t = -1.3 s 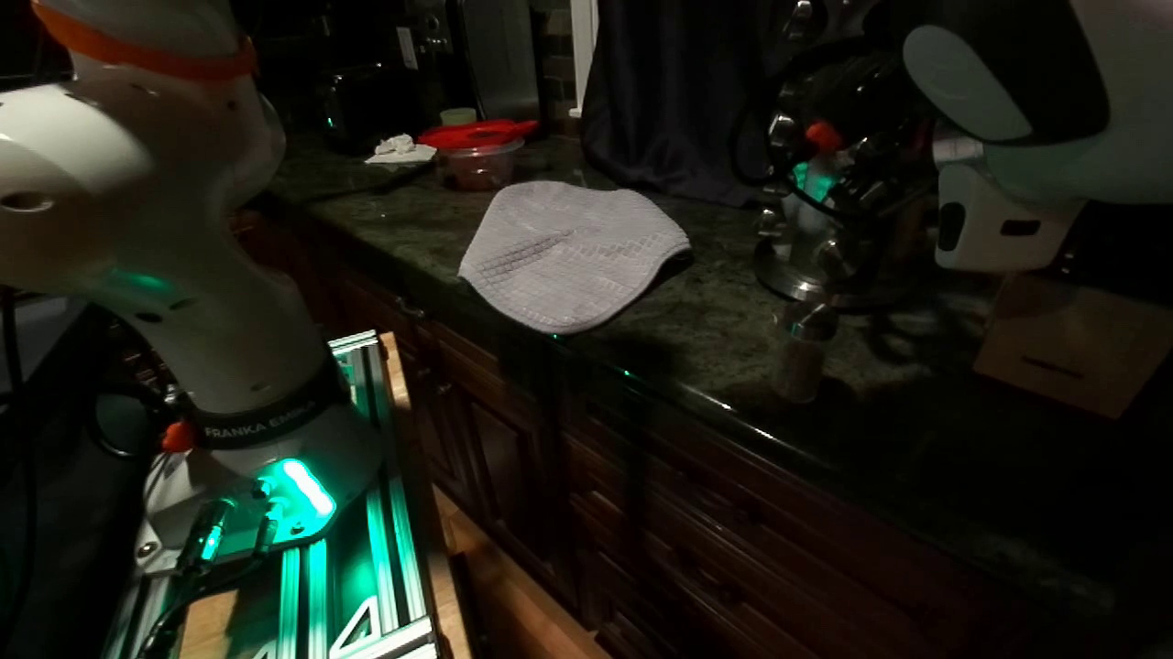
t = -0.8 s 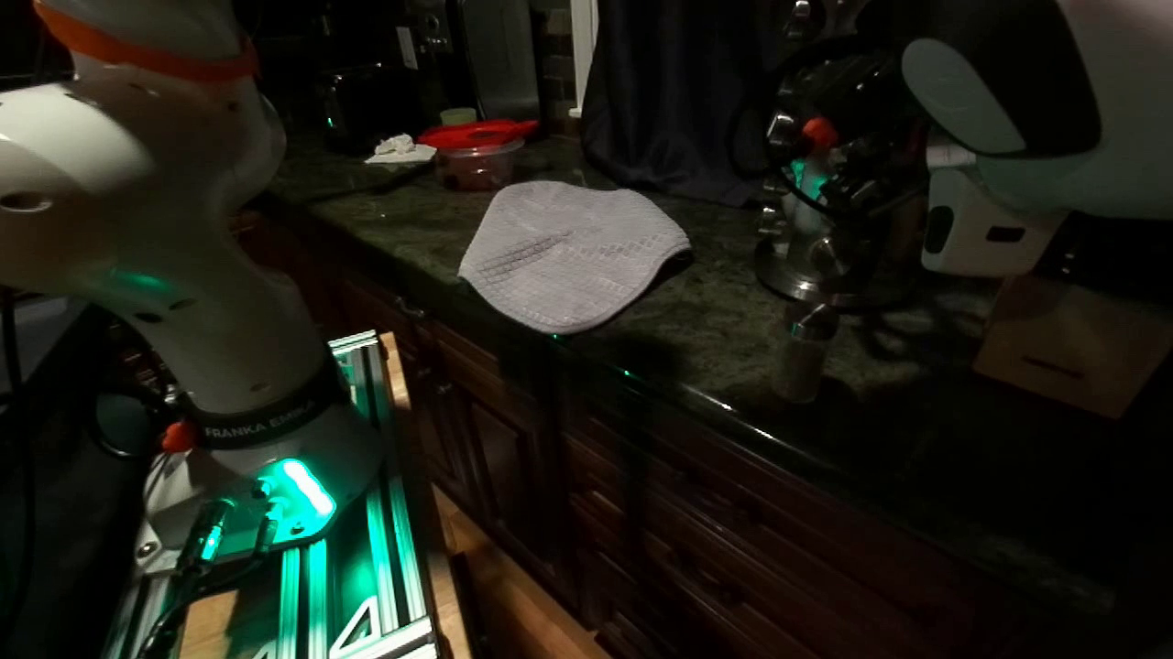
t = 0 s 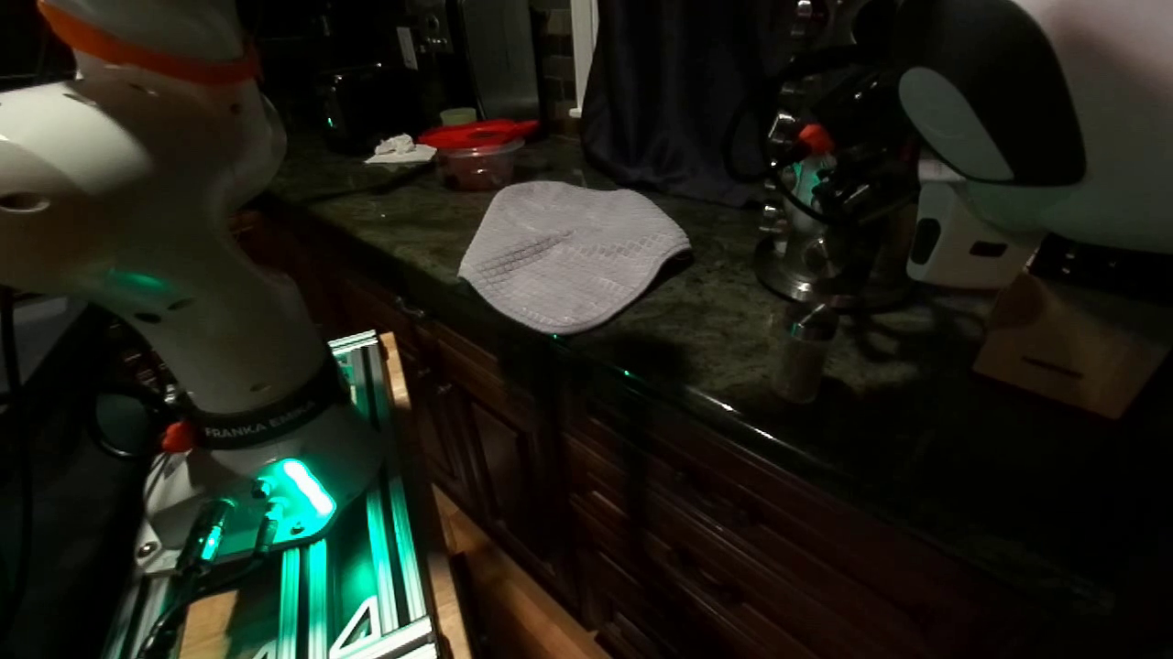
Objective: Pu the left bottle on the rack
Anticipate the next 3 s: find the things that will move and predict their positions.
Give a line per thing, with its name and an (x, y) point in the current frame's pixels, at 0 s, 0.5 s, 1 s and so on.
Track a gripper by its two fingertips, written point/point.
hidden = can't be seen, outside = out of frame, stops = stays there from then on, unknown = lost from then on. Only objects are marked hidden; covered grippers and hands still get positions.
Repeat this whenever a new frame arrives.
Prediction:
robot gripper: (790, 176)/(830, 194) (781, 171)/(834, 194) (773, 161)/(849, 192) (785, 146)/(865, 185) (823, 115)/(915, 152) outside outside

